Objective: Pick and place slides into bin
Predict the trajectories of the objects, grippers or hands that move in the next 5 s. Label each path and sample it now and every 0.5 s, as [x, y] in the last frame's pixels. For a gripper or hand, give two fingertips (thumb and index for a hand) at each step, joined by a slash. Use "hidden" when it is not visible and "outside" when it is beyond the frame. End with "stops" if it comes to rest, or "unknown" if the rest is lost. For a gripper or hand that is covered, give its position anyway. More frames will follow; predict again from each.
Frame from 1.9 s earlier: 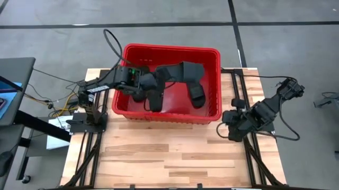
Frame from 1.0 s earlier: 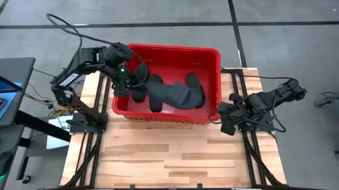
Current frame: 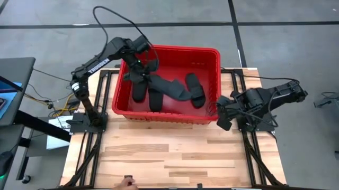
dark grey slide sandal: [169, 88] [170, 90] [170, 93] [171, 94] [176, 92] [180, 91] [183, 89] stops
human hand: [137, 187]/[135, 180] [149, 184]/[147, 177] [160, 181]/[159, 173] [169, 178]/[169, 170] [172, 175]/[172, 165] [174, 171]/[174, 160] [176, 168]/[176, 156] [175, 166]/[170, 152] [172, 167]/[157, 154] [152, 168]/[137, 164] outside
robot's left gripper: [149, 83]/[148, 83] [151, 80]/[151, 80] [156, 82]/[155, 82] [158, 83]/[158, 83] [167, 79]/[166, 79] [169, 79]/[169, 79] [175, 75]/[172, 75] [176, 74]/[171, 74] [178, 61]/[174, 64] [169, 23]/[169, 32] [135, 29]/[139, 35]
robot's right gripper: [221, 114]/[222, 112] [221, 111]/[222, 109] [220, 109]/[222, 107] [220, 108]/[221, 106] [220, 107]/[221, 105] [220, 107]/[221, 105] [219, 107]/[221, 105] [219, 107]/[221, 105] [219, 104]/[220, 102] [215, 96]/[217, 94] [208, 86]/[209, 83]

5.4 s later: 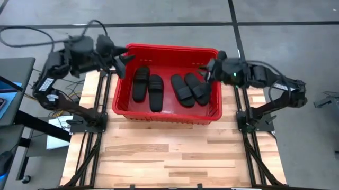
robot's left gripper: [129, 49]/[134, 55] [124, 66]/[128, 72] [114, 66]/[117, 73] stops
robot's right gripper: [196, 70]/[197, 67] [187, 68]/[188, 65] [188, 76]/[189, 75] [188, 80]/[189, 78] [187, 86]/[189, 85] [185, 91]/[186, 89] [184, 92]/[183, 90] [182, 78]/[182, 76] [188, 75]/[188, 75] [189, 84]/[189, 84] [193, 88]/[193, 88]

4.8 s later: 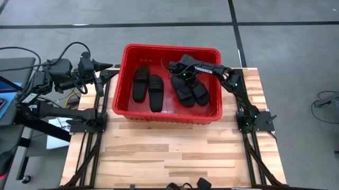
red plastic bin: [168, 84] [168, 84] [168, 84] [168, 84] [168, 84] [168, 84] [168, 84] [168, 84] [169, 84] [173, 82] [176, 81]
robot's right gripper: [194, 86]/[194, 86] [191, 93]/[191, 93] [184, 83]/[184, 83] [176, 85]/[176, 85] [178, 88]/[178, 88] [186, 83]/[186, 83] [173, 88]/[173, 88] [176, 87]/[176, 87] [181, 87]/[181, 87] [185, 83]/[185, 83] [188, 80]/[188, 80]

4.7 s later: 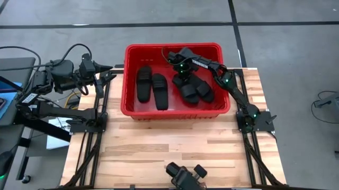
robot's right gripper: [187, 81]/[187, 81] [189, 77]/[189, 77] [185, 77]/[185, 77] [174, 79]/[174, 79] [176, 82]/[176, 82] [180, 77]/[180, 77] [184, 75]/[184, 75] [180, 72]/[180, 72] [168, 76]/[168, 76] [159, 77]/[159, 77] [177, 81]/[177, 81]

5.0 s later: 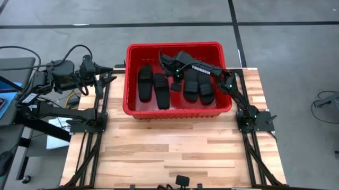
robot's left gripper: [114, 70]/[117, 77] [111, 66]/[115, 73] [92, 58]/[97, 64] [96, 73]/[99, 79] [108, 84]/[110, 91] [116, 92]/[117, 98] [128, 105]/[127, 110] [130, 114]/[128, 120] [126, 124]/[121, 131] [124, 127]/[119, 133] [123, 128]/[118, 134]
robot's right gripper: [177, 81]/[177, 81] [180, 62]/[180, 62] [199, 58]/[199, 58] [208, 81]/[208, 81] [222, 95]/[222, 95] [222, 108]/[222, 108] [224, 112]/[224, 112] [225, 116]/[225, 116] [222, 120]/[222, 120] [224, 123]/[224, 123] [234, 135]/[234, 135]

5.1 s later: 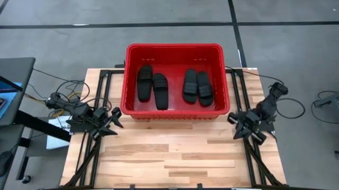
robot's right gripper: [234, 138]/[234, 138] [225, 137]/[225, 137] [226, 142]/[226, 142] stops

